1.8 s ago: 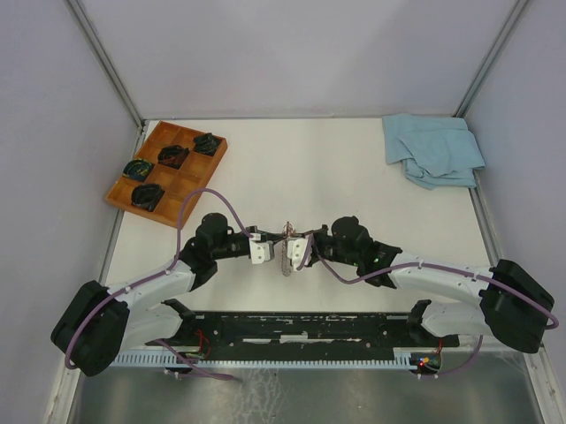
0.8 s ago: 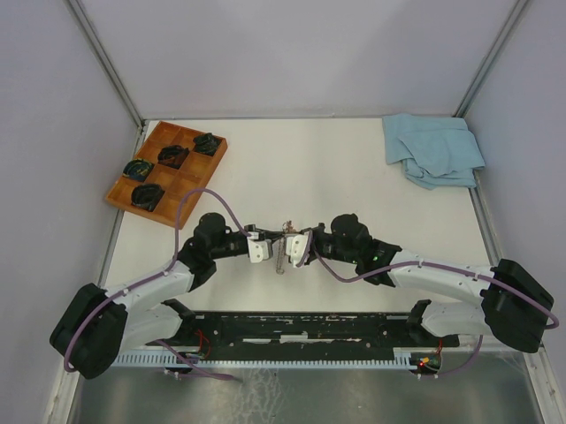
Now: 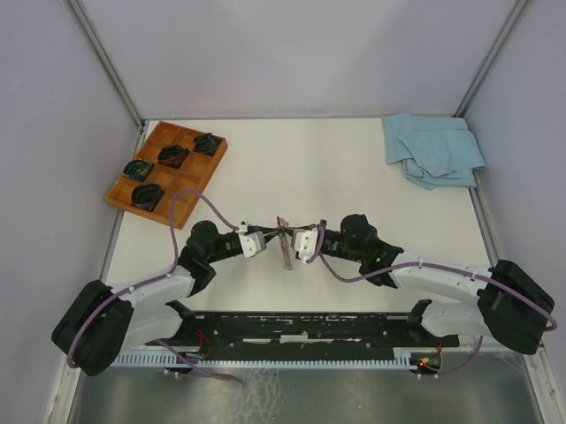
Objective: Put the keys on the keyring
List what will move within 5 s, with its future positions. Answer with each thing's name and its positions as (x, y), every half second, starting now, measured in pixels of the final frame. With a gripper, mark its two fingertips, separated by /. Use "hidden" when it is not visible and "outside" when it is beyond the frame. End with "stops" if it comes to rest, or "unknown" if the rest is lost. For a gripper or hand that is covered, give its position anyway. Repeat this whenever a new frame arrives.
key with yellow tag: (287, 228) (287, 224) (287, 221) (297, 228) (299, 233) (298, 233) (297, 231) (298, 226) (300, 222) stops
robot's right gripper: (285, 229)/(285, 229) (287, 226)/(287, 226) (291, 229)/(292, 226) (295, 232)/(297, 224) (293, 235)/(296, 226) (294, 234)/(294, 231) (294, 231)/(294, 231) (294, 228)/(294, 228) stops

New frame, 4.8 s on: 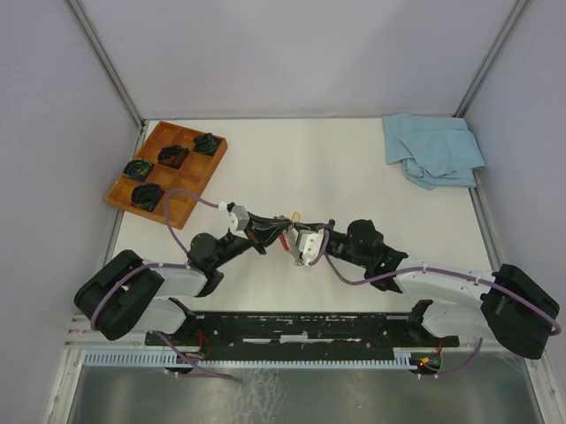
metal keyring holder with red handle: (290, 240) (294, 244) (294, 245) (295, 246) (295, 246) (296, 247) (296, 250) (294, 255) (298, 252) stops
key with yellow tag: (295, 218) (298, 221) (299, 222) (301, 223) (301, 224) (300, 225) (302, 226) (304, 233) (306, 230) stops
robot's left gripper: (291, 222)/(291, 222) (294, 226)/(294, 226) (291, 226)/(293, 228) (293, 226)/(296, 230) (290, 230)/(293, 233) (293, 234)/(294, 235) (293, 234)/(293, 234) (294, 233)/(294, 233) (294, 232)/(294, 233) (297, 226)/(301, 233) (299, 233)/(302, 238)
robot's right gripper: (293, 224)/(293, 224) (297, 226)/(297, 226) (298, 229)/(298, 229) (298, 229)/(298, 229) (298, 230)/(298, 230) (297, 231)/(297, 231) (301, 231)/(301, 231) (303, 239)/(303, 239) (305, 236)/(305, 236) stops

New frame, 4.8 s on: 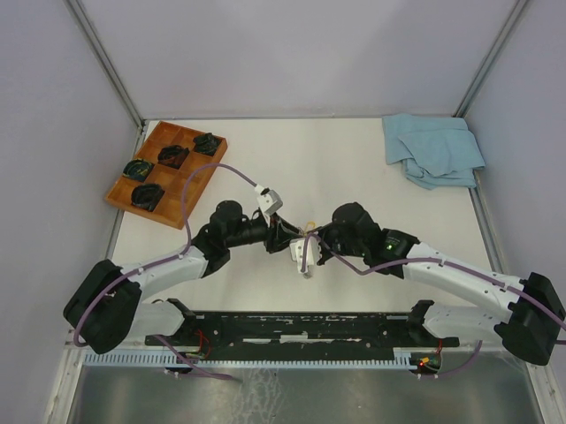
metal keyring holder with red handle: (302, 253) (301, 253) (303, 253) (299, 255) (293, 253) (290, 250) stops
key with yellow tag: (310, 227) (309, 227) (310, 227) (307, 230) (303, 231) (301, 229) (301, 236) stops
robot's right gripper: (307, 233)/(307, 233) (305, 234)/(305, 234) (309, 233)/(309, 233) (310, 238)/(310, 238) (307, 239)/(307, 239) (303, 239)/(303, 239) (310, 238)/(315, 223) (300, 244)/(305, 226) (298, 240)/(302, 229) (300, 235)/(300, 235) (297, 239)/(297, 239)

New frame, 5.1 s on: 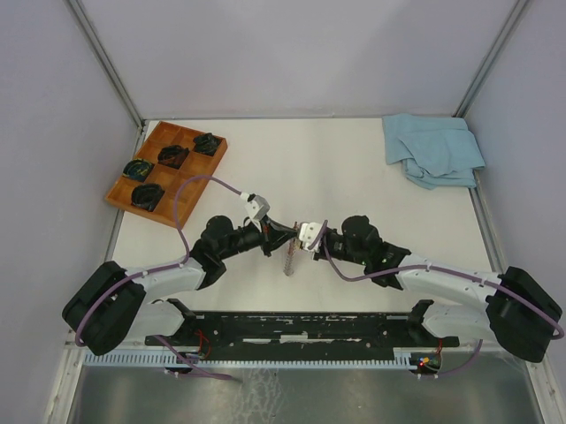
metal keyring holder with red handle: (292, 248) (292, 246) (292, 245) (293, 244) (299, 245) (308, 249) (302, 245) (308, 245) (303, 249) stops
robot's right gripper: (298, 237)/(298, 237) (301, 242)/(305, 227) (298, 245)/(304, 231) (295, 241)/(300, 232) (302, 233)/(302, 233) (310, 229)/(310, 229) (311, 232)/(311, 232) (308, 230)/(308, 230) stops

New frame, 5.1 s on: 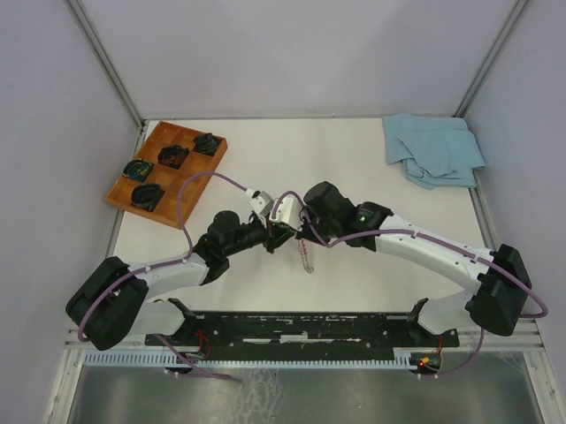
robot's left gripper: (297, 229)/(297, 229) (296, 228)/(298, 232) (297, 234)/(300, 239) (300, 234)/(302, 239) (301, 238)/(301, 238) (302, 242)/(302, 242) (304, 243)/(304, 245) (303, 237)/(306, 245) (302, 237)/(305, 244) (302, 235)/(304, 240) (303, 240)/(304, 243)
robot's right gripper: (305, 232)/(305, 232) (306, 234)/(306, 234) (309, 239)/(309, 239) (308, 240)/(308, 240) (310, 239)/(310, 239) (318, 237)/(318, 237) (313, 239)/(313, 239) (311, 241)/(311, 241) stops

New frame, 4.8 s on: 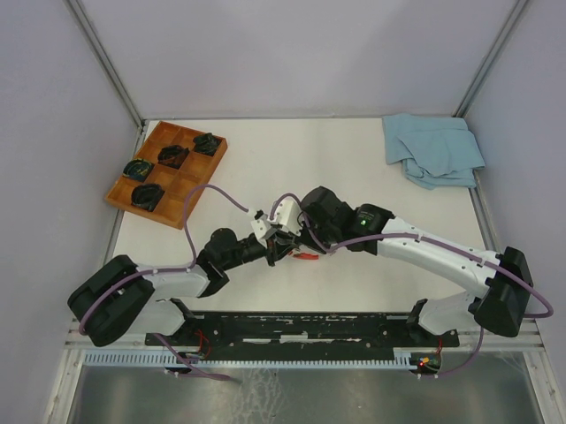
metal keyring holder with red handle: (310, 247) (313, 250) (315, 248) (320, 257) (320, 265) (320, 269) stops
robot's left gripper: (301, 238)/(302, 241) (303, 243)/(304, 245) (298, 242)/(299, 244) (303, 246)/(305, 250) (301, 246)/(304, 254) (296, 250)/(301, 260) (294, 250)/(299, 259) (300, 246)/(304, 253) (303, 247)/(306, 254) (305, 247)/(306, 251) (308, 249)/(308, 249)
robot's right gripper: (305, 242)/(305, 242) (321, 245)/(321, 245) (318, 245)/(318, 245) (313, 250)/(313, 250) stops

